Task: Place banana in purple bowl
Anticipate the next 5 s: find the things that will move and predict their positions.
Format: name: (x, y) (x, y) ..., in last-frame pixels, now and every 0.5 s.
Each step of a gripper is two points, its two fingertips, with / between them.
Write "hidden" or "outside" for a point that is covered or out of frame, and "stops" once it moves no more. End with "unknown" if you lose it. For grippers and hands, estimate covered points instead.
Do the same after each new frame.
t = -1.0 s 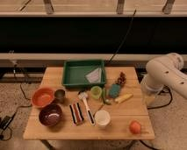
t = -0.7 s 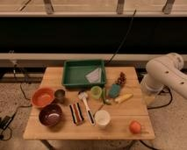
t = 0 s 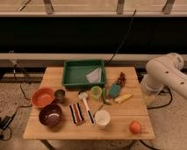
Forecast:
robot's right gripper: (144, 106)/(139, 89) (144, 106)/(139, 89) (144, 106)/(139, 89) (144, 106)/(139, 89) (132, 105)/(127, 90) (125, 104)/(121, 91) (124, 104)/(120, 91) (125, 105)/(121, 92) (125, 106)/(122, 95) (124, 101)/(123, 99) (121, 96)/(121, 95)

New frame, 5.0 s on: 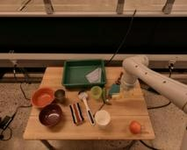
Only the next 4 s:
yellow banana: (122, 96) (107, 96) (90, 98) (79, 102) (72, 106) (65, 109) (58, 112) (52, 114) (50, 114)
robot's right gripper: (121, 96)/(121, 95) (108, 96)/(107, 95) (91, 98)/(90, 97) (81, 102)/(80, 101) (74, 105)/(73, 104) (67, 106)/(66, 105) (59, 110)/(57, 109) (59, 115)/(52, 110) (61, 118)/(44, 105)

